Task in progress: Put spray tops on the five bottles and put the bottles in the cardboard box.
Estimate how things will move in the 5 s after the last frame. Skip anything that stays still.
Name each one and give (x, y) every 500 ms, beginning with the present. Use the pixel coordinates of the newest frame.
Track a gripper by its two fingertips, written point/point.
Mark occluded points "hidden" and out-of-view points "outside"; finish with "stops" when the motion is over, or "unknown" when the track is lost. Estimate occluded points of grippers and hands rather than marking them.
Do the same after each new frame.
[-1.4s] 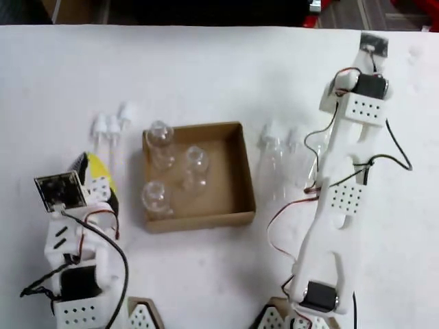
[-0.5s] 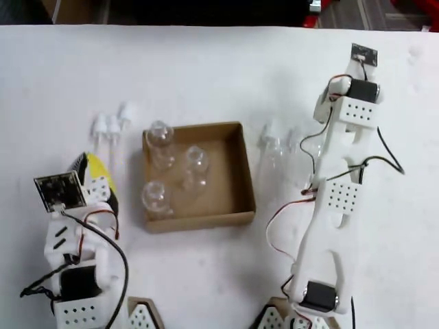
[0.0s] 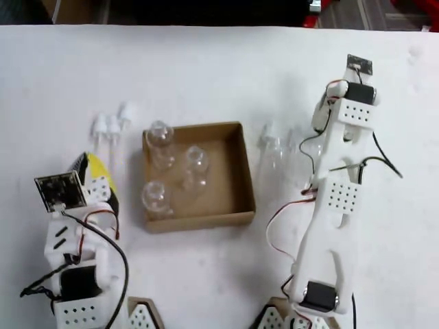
clear plastic bottle: (313, 158) (320, 154) (327, 151) (333, 147) (334, 154) (314, 163) (285, 159) (260, 144) (237, 130) (231, 132) (228, 132)
right gripper: (316, 134)/(328, 136) (325, 127)/(337, 130) (334, 120)/(345, 124) (342, 114)/(354, 117) (340, 122)/(351, 125) (313, 124)/(326, 125) (275, 110)/(289, 109) (245, 93)/(259, 91) (223, 86)/(233, 84) (221, 94)/(231, 92) (218, 98)/(228, 96)

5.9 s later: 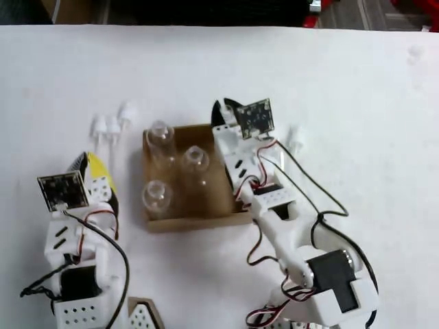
right gripper: (217, 100)/(226, 98) (218, 104)/(238, 97) (222, 103)/(244, 95) (259, 96)/(285, 88) (289, 110)/(315, 106) (296, 112)/(322, 108) (296, 112)/(322, 108) (296, 112)/(322, 108) (295, 109)/(319, 107) (294, 106)/(317, 106) (286, 114)/(309, 114)

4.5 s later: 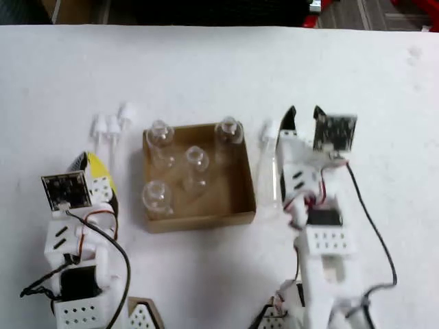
right gripper: (294, 106)/(317, 106) (286, 114)/(309, 114) (279, 123)/(302, 122) (272, 132)/(295, 130) (269, 138)/(292, 137) (267, 144)/(290, 142) (265, 146)/(287, 145) (265, 146)/(284, 145) (265, 148)/(281, 147) (265, 149)/(278, 148) (269, 146)/(282, 145)

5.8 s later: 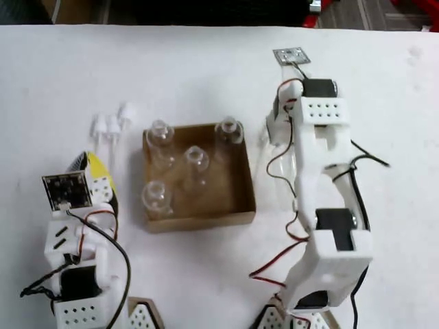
clear plastic bottle: (285, 172) (292, 173) (298, 174) (295, 175) (277, 174) (258, 174) (245, 177) (237, 183) (235, 185) (236, 188) (238, 190)
right gripper: (275, 142)/(288, 141) (282, 139)/(295, 138) (289, 136)/(302, 135) (285, 136)/(299, 134) (264, 139)/(278, 136) (243, 143)/(258, 138) (227, 150)/(242, 144) (218, 163)/(233, 155) (219, 169)/(233, 160) (227, 171)/(242, 165) (235, 174)/(250, 169)

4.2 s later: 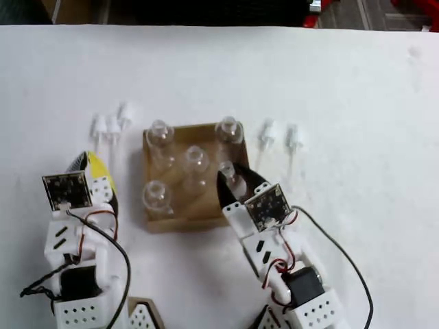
right gripper: (219, 171)/(233, 162) (233, 171)/(248, 166) (235, 176)/(250, 170) (238, 180)/(258, 169) (247, 178)/(276, 162) (263, 169)/(293, 157) (282, 160)/(308, 153) (305, 152)/(311, 153) (305, 149)/(310, 149) (307, 141)/(312, 141) (307, 141)/(312, 141)

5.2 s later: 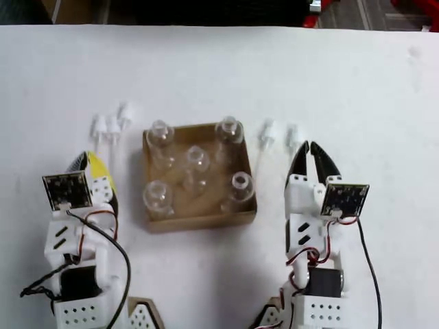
white spray top: (113, 143) (113, 143) (113, 143) (113, 143) (113, 143) (113, 143) (114, 143) (117, 143) (123, 143) stops
white spray top: (123, 130) (123, 130) (123, 130) (123, 130) (123, 130) (123, 130) (125, 130) (128, 130) (132, 130) stops
left gripper: (84, 151)/(89, 151) (27, 143)/(33, 143) (3, 124)/(6, 123) (40, 105)/(45, 104) (78, 102)/(85, 101) (91, 116)/(99, 114) (94, 121)/(106, 119) (95, 127)/(112, 125) (94, 133)/(110, 132) (95, 134)/(106, 133) (85, 109)/(96, 107)

